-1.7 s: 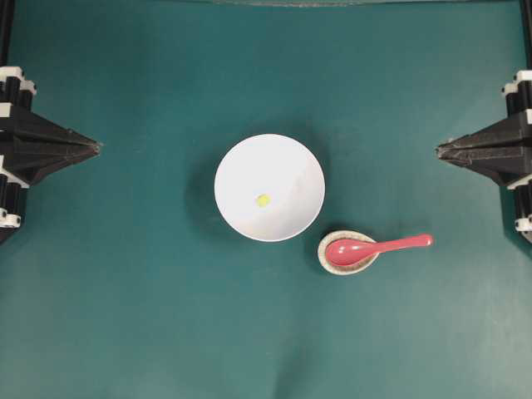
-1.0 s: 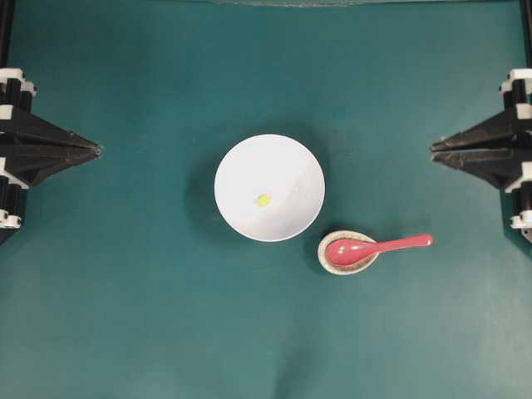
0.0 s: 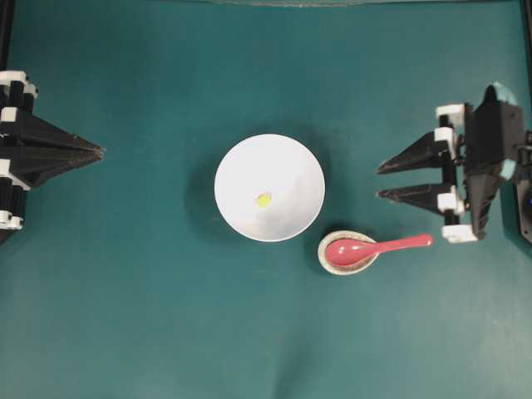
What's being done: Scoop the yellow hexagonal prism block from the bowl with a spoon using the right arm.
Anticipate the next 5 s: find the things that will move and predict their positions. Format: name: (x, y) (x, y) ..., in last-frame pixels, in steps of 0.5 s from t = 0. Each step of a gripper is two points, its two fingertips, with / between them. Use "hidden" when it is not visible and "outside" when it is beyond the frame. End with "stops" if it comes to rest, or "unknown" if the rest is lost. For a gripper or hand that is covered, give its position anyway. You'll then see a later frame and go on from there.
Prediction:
right gripper: (377, 171)/(377, 195) (377, 203)/(379, 225) (378, 227)/(381, 249) (380, 233)/(383, 254) (382, 234)/(384, 254) (381, 235)/(382, 254) (380, 241)/(381, 252) (381, 249)/(381, 257) (380, 242)/(380, 252) (378, 235)/(378, 259) (379, 230)/(380, 253)

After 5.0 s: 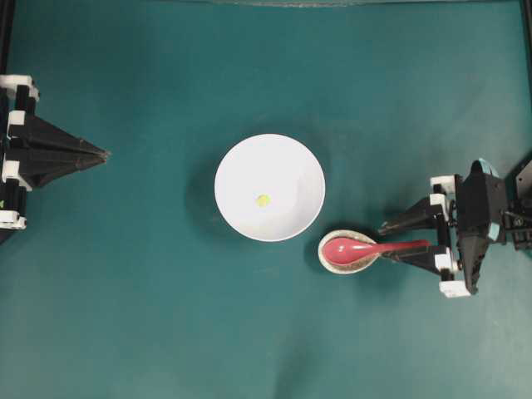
red spoon: (372, 249) (372, 249) (372, 249) (372, 250) (371, 251) (370, 253) (351, 233) (325, 198) (312, 195) (304, 193) (288, 189)
yellow hexagonal block: (263, 200) (263, 200) (263, 200) (263, 200) (263, 200) (263, 200) (263, 200) (263, 200) (263, 200) (261, 198) (246, 193)
right gripper: (378, 231)/(380, 254) (381, 235)/(382, 259) (382, 238)/(384, 262) (382, 239)/(383, 261) (381, 241)/(382, 260) (380, 244)/(381, 260) (366, 221)/(365, 238) (346, 184)/(342, 201) (326, 183)/(323, 196) (316, 183)/(314, 196) (299, 179)/(297, 192)

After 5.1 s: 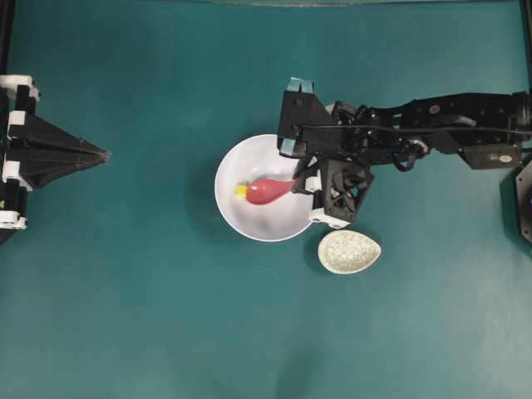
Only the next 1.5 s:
red spoon: (283, 187) (268, 180) (268, 175) (278, 166)
yellow hexagonal block: (241, 191) (230, 183) (232, 177) (244, 168)
right gripper: (293, 177)/(292, 190) (280, 171)/(278, 185) (280, 165)/(278, 178) (295, 156)/(294, 171)

